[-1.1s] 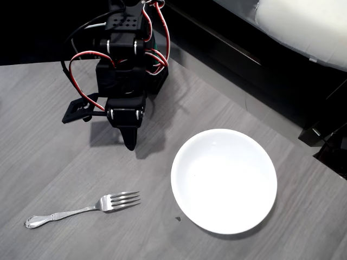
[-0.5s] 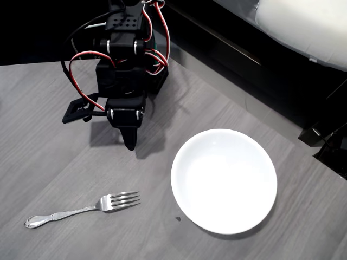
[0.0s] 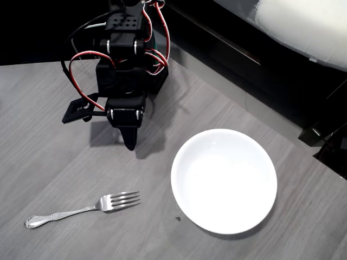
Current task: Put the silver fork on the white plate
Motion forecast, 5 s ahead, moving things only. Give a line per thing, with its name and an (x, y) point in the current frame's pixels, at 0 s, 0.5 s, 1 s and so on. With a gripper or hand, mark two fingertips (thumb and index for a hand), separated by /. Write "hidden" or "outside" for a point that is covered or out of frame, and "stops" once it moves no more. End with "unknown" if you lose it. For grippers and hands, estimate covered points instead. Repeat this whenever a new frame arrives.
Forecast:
silver fork: (83, 210) (83, 210) (83, 210) (83, 210) (83, 210) (83, 210) (83, 210) (83, 211) (83, 211) (91, 201) (99, 192)
gripper: (132, 148)/(132, 148) (132, 148)/(132, 148) (131, 149)/(131, 149) (90, 167)/(90, 167) (96, 186)/(96, 203) (105, 196)/(108, 215) (106, 199)/(108, 218) (106, 200)/(108, 211) (105, 197)/(106, 207) (108, 194)/(110, 205) (114, 190)/(117, 200)

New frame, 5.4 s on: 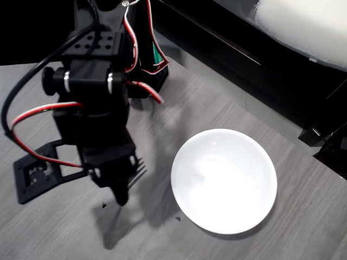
silver fork: (105, 185) (131, 190) (157, 196) (173, 204) (159, 218) (159, 218) (138, 223) (89, 205) stops
human hand: outside outside outside outside outside (125, 201)/(104, 219) (133, 212)/(122, 214) (70, 203)/(68, 211) (22, 66)/(6, 82) (13, 59)/(2, 68) (12, 56)/(2, 64)
gripper: (118, 187)/(121, 198) (162, 182)/(167, 192) (200, 181)/(207, 190) (207, 182)/(208, 183) (214, 184)/(214, 185) (150, 199)/(150, 199) (137, 189)/(137, 190) (132, 188)/(132, 189) (108, 202)/(108, 203) (114, 195)/(112, 216) (114, 200)/(113, 210)

